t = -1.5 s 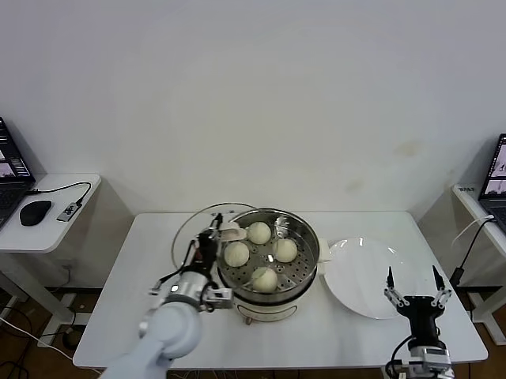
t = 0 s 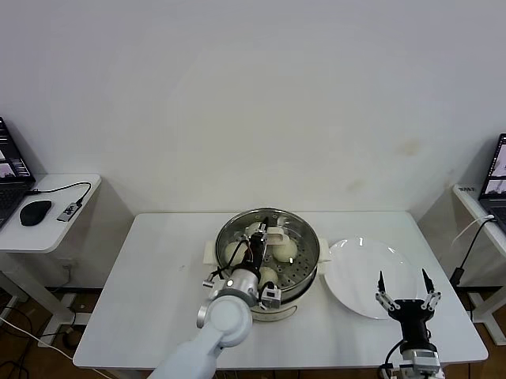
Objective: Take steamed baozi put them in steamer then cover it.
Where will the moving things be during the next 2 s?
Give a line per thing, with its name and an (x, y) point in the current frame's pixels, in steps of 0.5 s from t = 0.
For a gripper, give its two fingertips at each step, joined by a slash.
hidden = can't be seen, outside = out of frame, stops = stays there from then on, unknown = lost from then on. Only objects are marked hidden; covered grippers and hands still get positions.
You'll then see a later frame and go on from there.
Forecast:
robot's left gripper: (271, 220)/(271, 222) (270, 220)/(270, 224) (263, 222)/(265, 240) (232, 245)/(254, 269) (168, 289)/(206, 296)
robot's right gripper: (428, 274)/(388, 275) (425, 274)/(385, 274) (424, 274)/(385, 275) (426, 275)/(386, 277) (407, 286)/(370, 290)

